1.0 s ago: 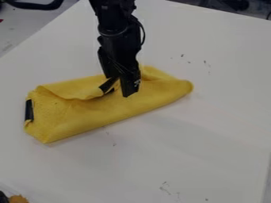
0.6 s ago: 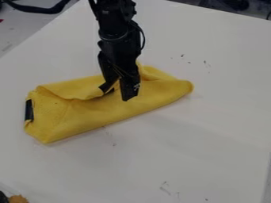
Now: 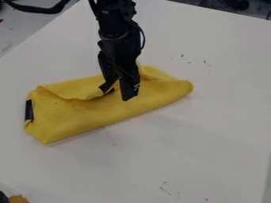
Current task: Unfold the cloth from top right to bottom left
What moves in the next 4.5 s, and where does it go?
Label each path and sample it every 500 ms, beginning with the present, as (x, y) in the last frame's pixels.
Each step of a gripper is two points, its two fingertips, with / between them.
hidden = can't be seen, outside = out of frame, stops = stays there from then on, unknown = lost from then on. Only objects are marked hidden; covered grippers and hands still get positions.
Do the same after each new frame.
yellow cloth with black tape: (102, 101) (102, 101) (102, 101) (102, 101) (102, 100) (102, 98) (101, 96) (101, 94) (100, 92) (100, 91)
black robot gripper: (112, 82)/(130, 99) (110, 59)/(125, 76) (105, 64)/(121, 79) (108, 73)/(122, 85) (110, 76)/(117, 81) (106, 69)/(112, 73) (101, 61)/(106, 65) (98, 54)/(102, 58) (98, 49)/(102, 52) (96, 36)/(103, 45)

